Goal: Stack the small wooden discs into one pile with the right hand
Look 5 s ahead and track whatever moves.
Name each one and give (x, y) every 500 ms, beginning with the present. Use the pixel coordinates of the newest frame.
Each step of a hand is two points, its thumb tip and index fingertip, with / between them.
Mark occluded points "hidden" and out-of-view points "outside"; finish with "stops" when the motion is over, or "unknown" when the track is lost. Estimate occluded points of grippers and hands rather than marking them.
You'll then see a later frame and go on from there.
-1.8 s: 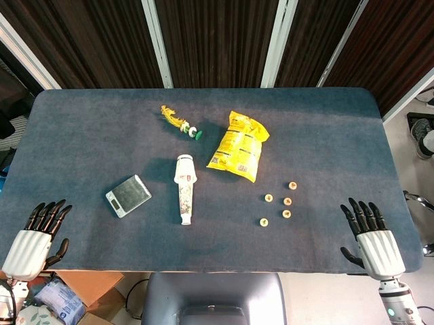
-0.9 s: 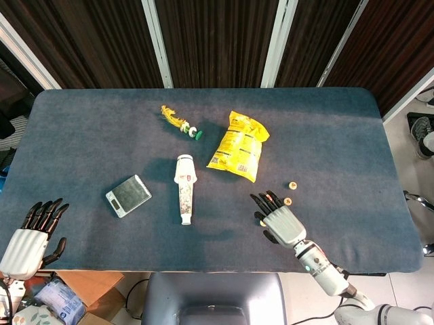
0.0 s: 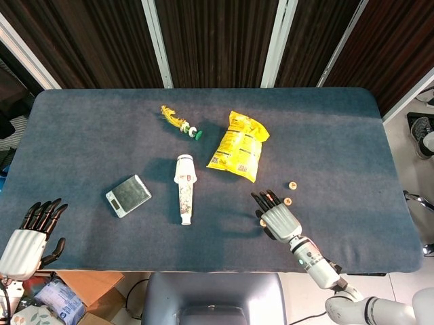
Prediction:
small wooden disc: (264, 222) (264, 222) (272, 217) (288, 212) stops
right robot hand: (264, 227)/(259, 216) (264, 227)/(260, 217) (273, 222)/(268, 211) (288, 217)/(284, 206) (289, 218)/(285, 207) (291, 217)/(285, 203) (294, 206)/(288, 192) (294, 205)/(288, 192) (291, 206)/(284, 193) (289, 207)/(284, 195) (288, 207)/(284, 197)

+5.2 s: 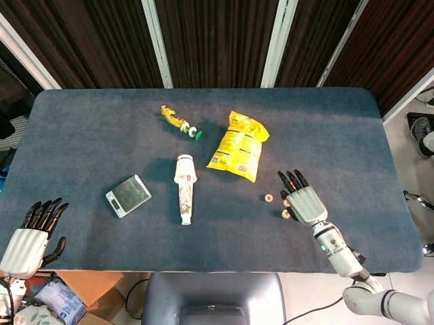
small wooden disc: (287, 202) (289, 210) (286, 214) (286, 214) (286, 214) (286, 214) (286, 214) hidden (286, 214) stops
small wooden disc: (269, 198) (269, 198) (269, 198) (269, 198) (269, 198) (269, 198) (269, 198) (269, 198) (269, 198) (280, 210) (287, 213)
right robot hand: (288, 208)/(283, 197) (290, 215)/(285, 204) (289, 219)/(283, 207) (288, 219)/(282, 207) (292, 211)/(285, 196) (280, 202)/(273, 186) (271, 202)/(265, 188) (269, 202)/(263, 189) (268, 202)/(264, 190) (280, 215)/(275, 203) (287, 217)/(282, 205)

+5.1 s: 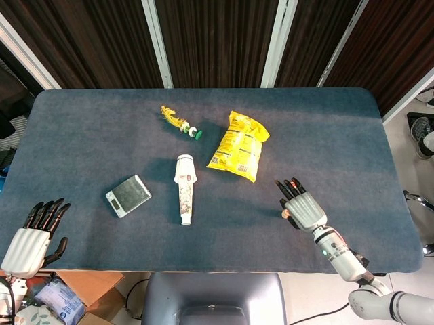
small wooden disc: (293, 186) (293, 186) (293, 186) (293, 186) (293, 186) (293, 186) (293, 186) (286, 188) (289, 206) (290, 211) (288, 211)
right robot hand: (288, 217)/(283, 204) (288, 217)/(282, 205) (295, 207)/(290, 193) (300, 194)/(296, 179) (295, 190)/(291, 175) (293, 191)/(289, 177) (293, 192)/(289, 178) (286, 194)/(283, 181) (289, 211)/(285, 199) (290, 216)/(285, 204) (290, 217)/(284, 204)

